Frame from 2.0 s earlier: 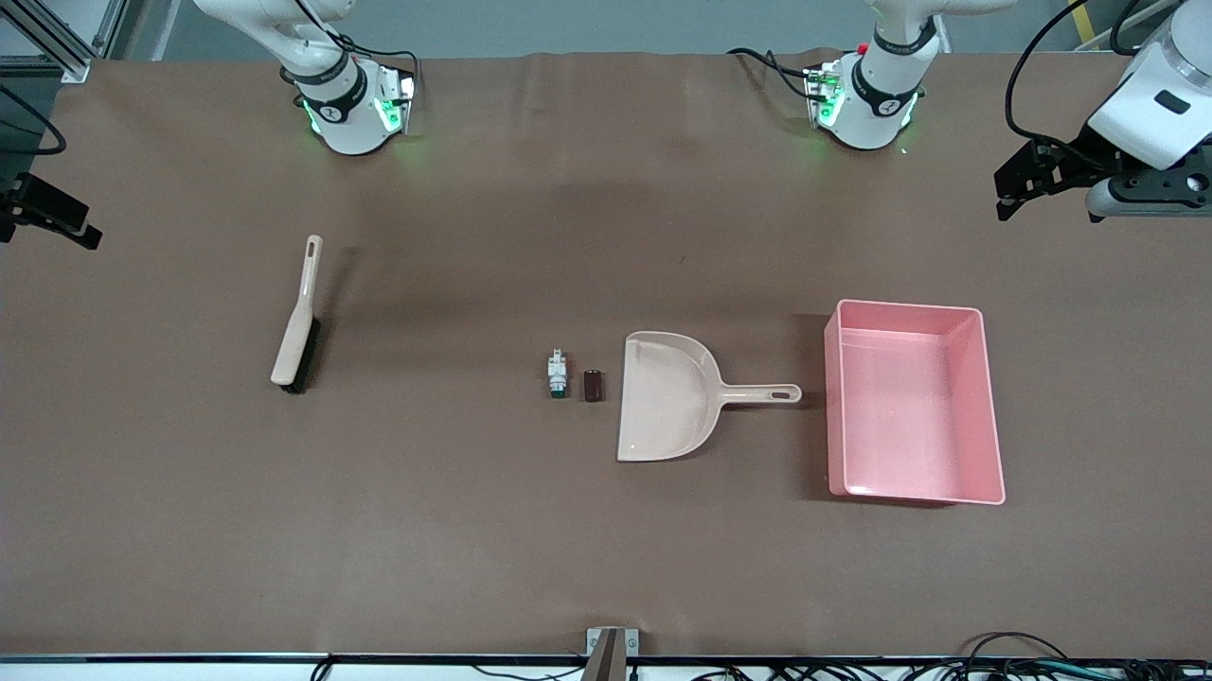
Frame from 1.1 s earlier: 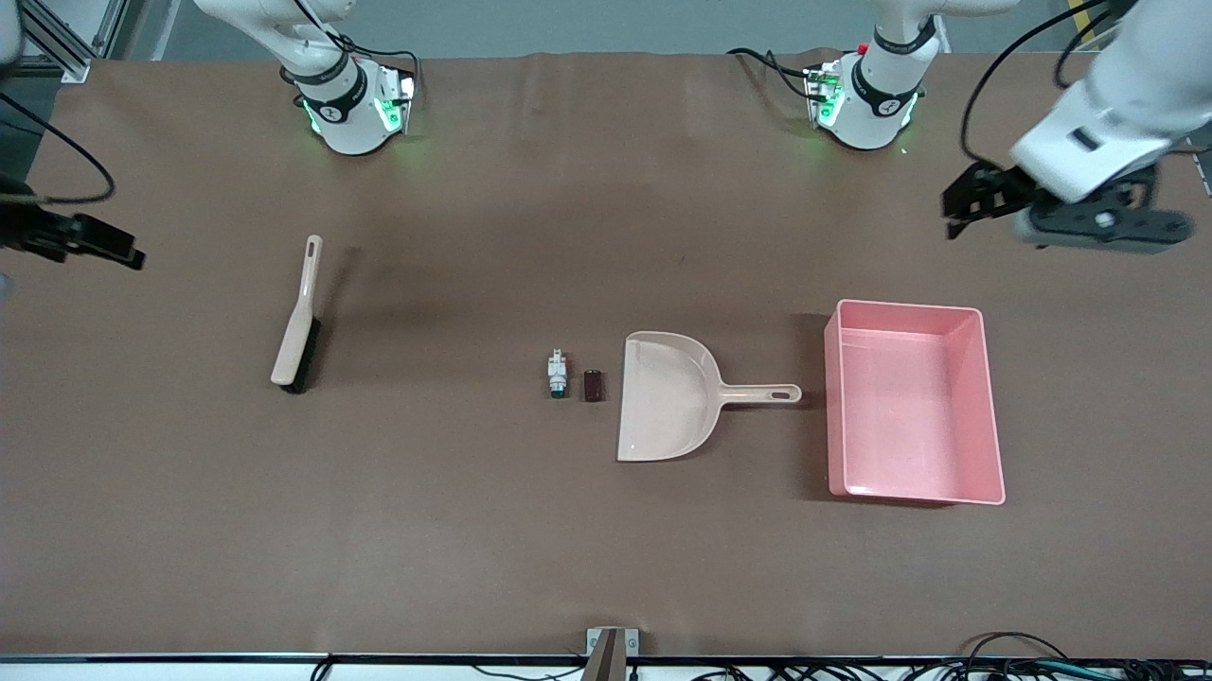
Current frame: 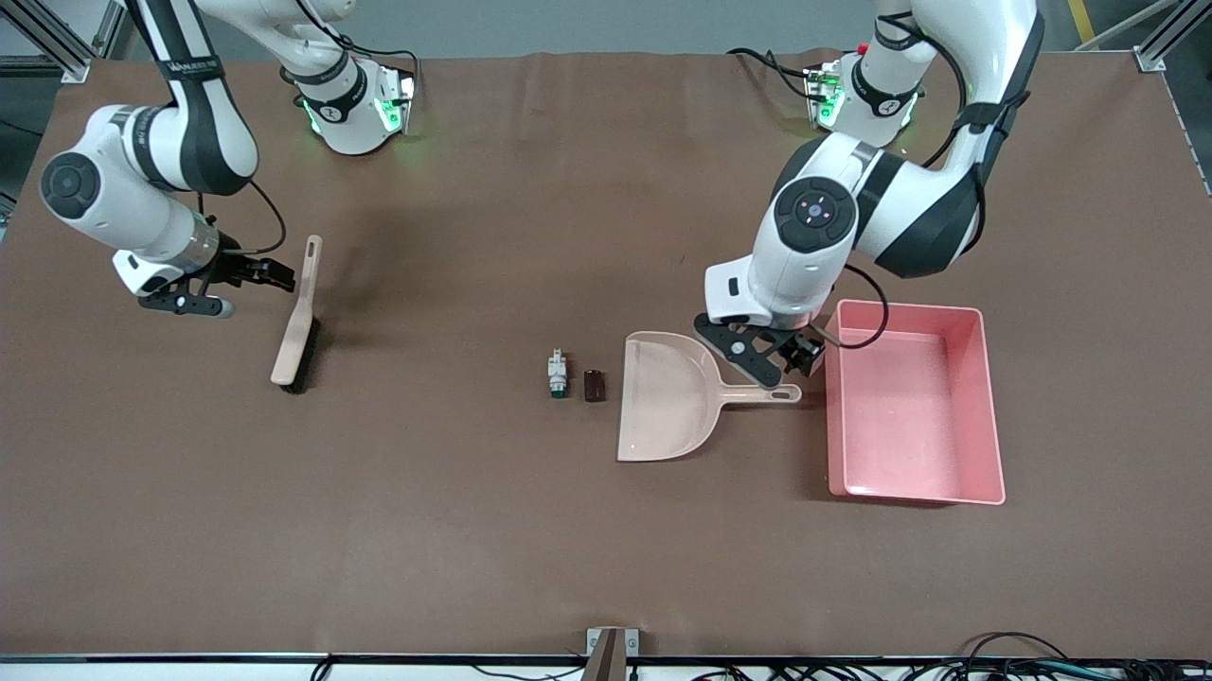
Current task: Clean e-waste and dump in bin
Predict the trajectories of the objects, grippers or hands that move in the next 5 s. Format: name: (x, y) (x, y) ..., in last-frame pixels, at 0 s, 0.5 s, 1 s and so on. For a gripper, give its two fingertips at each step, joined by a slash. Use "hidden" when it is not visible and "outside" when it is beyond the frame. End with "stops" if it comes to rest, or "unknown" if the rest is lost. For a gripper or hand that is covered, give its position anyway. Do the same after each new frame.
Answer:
beige hand brush: (299, 322) (299, 322) (299, 322) (299, 322) (299, 322) (302, 322) (329, 324) (355, 326) (387, 325) (462, 304) (530, 298)
robot's left gripper: (739, 330)/(787, 368) (738, 355)/(761, 404) (747, 368)/(757, 416) (745, 370)/(750, 415) (741, 370)/(744, 411) (740, 376)/(742, 407) (740, 380)/(741, 406) (738, 385)/(739, 405) stops
robot's right gripper: (240, 282)/(289, 286) (271, 292)/(318, 295) (283, 296)/(327, 298) (291, 289)/(329, 291) (295, 286)/(325, 288) (301, 286)/(320, 288) (305, 287)/(317, 287) (322, 287)/(334, 288) (389, 288)/(402, 289) (474, 263)/(486, 266) (542, 263)/(554, 267)

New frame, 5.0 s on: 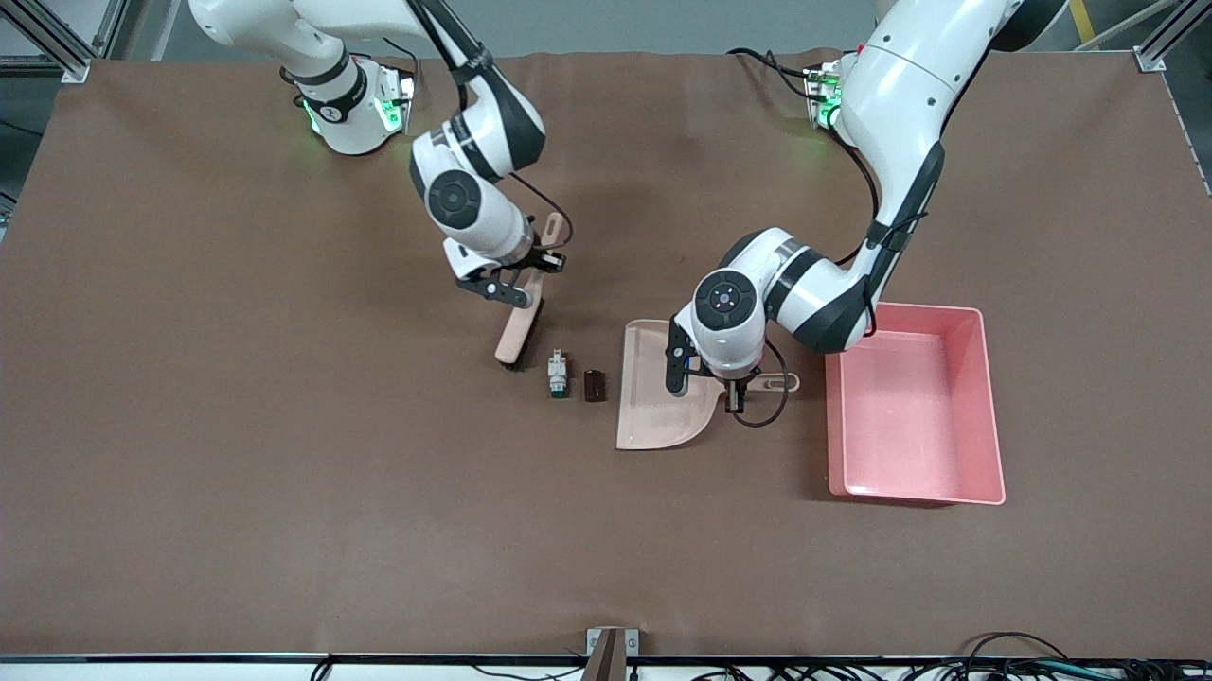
beige hand brush: (528, 297) (560, 316) (591, 322) (619, 323) (637, 318) (628, 319) (519, 324) (391, 329) (298, 322) (273, 317) (281, 315)
beige dustpan: (678, 384) (678, 385) (678, 386) (678, 386) (677, 386) (676, 386) (668, 397) (659, 410) (696, 421) (806, 424) (909, 425)
white and green push-button switch: (557, 375) (567, 379) (589, 385) (613, 389) (635, 394) (640, 395) (631, 406) (619, 419) (663, 429) (779, 431) (879, 432)
dark brown capacitor: (593, 386) (593, 386) (612, 386) (650, 403) (678, 422) (684, 426) (676, 438) (668, 453) (713, 462) (827, 464) (921, 462)
robot's left gripper: (737, 378)/(737, 396) (737, 378)/(738, 395) (737, 378)/(738, 395) (737, 378)/(737, 395) (735, 377)/(735, 394) (734, 377)/(735, 394) (728, 384)/(729, 402) (713, 398)/(715, 415) (753, 407)/(757, 427) (876, 400)/(883, 421) (1013, 399)/(1020, 420)
robot's right gripper: (538, 262)/(551, 266) (570, 282)/(582, 286) (600, 288)/(613, 292) (633, 287)/(646, 291) (652, 281)/(665, 285) (643, 281)/(656, 286) (554, 300)/(568, 304) (406, 298)/(420, 301) (285, 281)/(298, 282) stops

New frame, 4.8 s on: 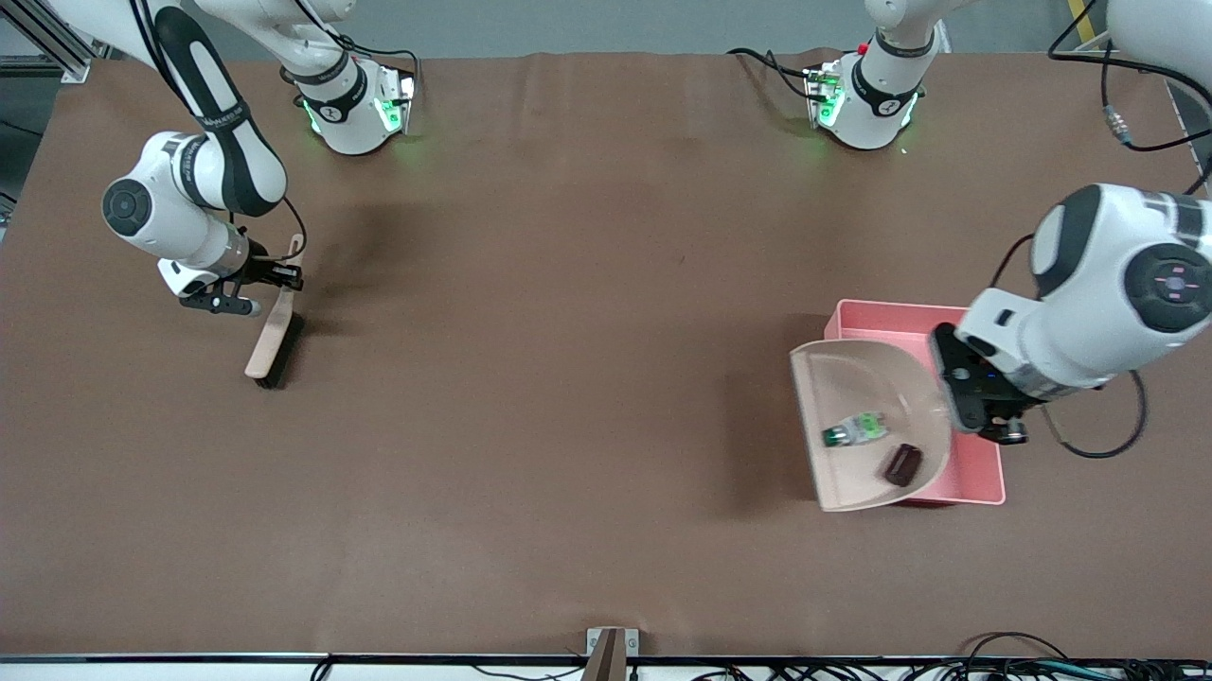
beige dustpan: (882, 422) (937, 428) (992, 435) (1013, 422) (1031, 406) (1028, 414) (930, 427) (771, 418) (688, 401) (671, 397) (670, 401)
white and green push-button switch: (856, 429) (905, 434) (954, 439) (954, 421) (908, 403) (862, 401) (862, 401) hidden (862, 401) stops
dark brown capacitor: (903, 463) (941, 459) (979, 455) (978, 431) (943, 409) (908, 412) (927, 422) (943, 428) stops
robot's left gripper: (959, 400)/(966, 422) (1059, 399)/(1066, 421) (1097, 418)/(1104, 440) (1091, 403)/(1097, 424) (1123, 382)/(1129, 404) (1131, 393)/(1136, 415) (1027, 410)/(1035, 433) (831, 403)/(835, 423) (744, 390)/(744, 408) (728, 389)/(728, 407) (729, 391)/(730, 409)
robot's right gripper: (285, 284)/(298, 285) (284, 285)/(302, 287) (281, 284)/(306, 287) (269, 284)/(310, 288) (273, 290)/(318, 294) (248, 282)/(295, 288) (151, 267)/(207, 276) (15, 257)/(87, 269) outside/(42, 266) outside/(77, 278) (0, 264)/(79, 274)

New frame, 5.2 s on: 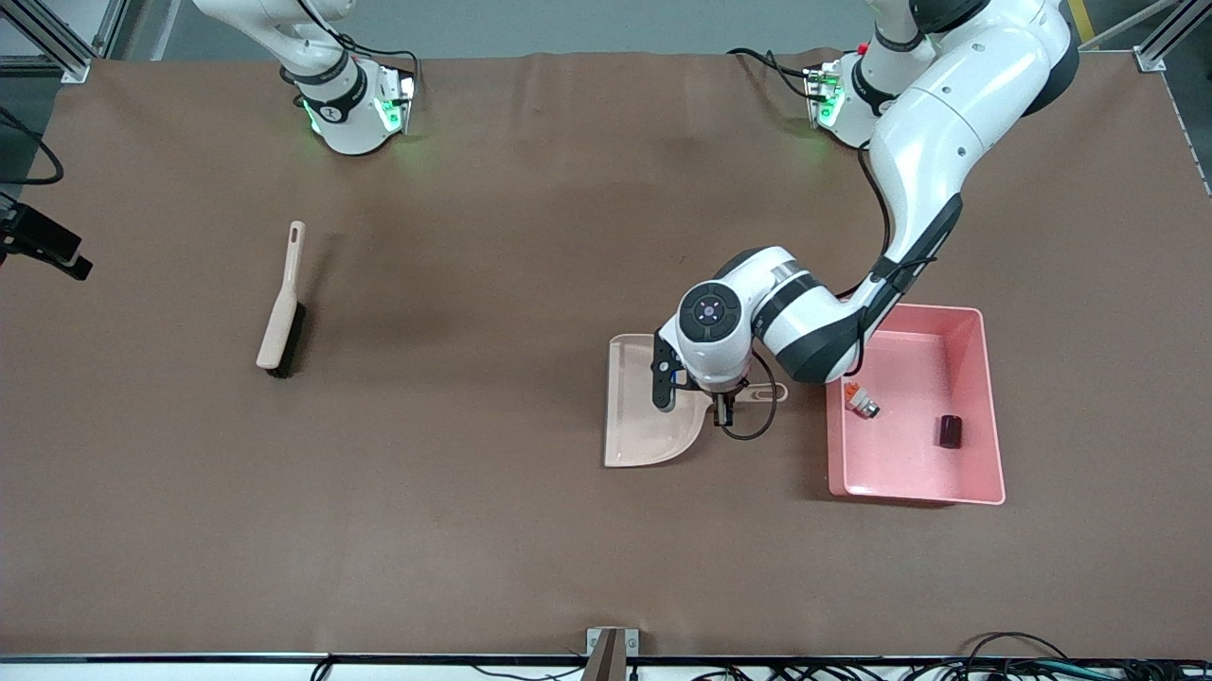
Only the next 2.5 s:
robot's left gripper: (725, 390)/(726, 408) (724, 391)/(725, 409) (726, 389)/(726, 420) (774, 396)/(806, 447) (854, 370)/(924, 402) (957, 319)/(1043, 335)

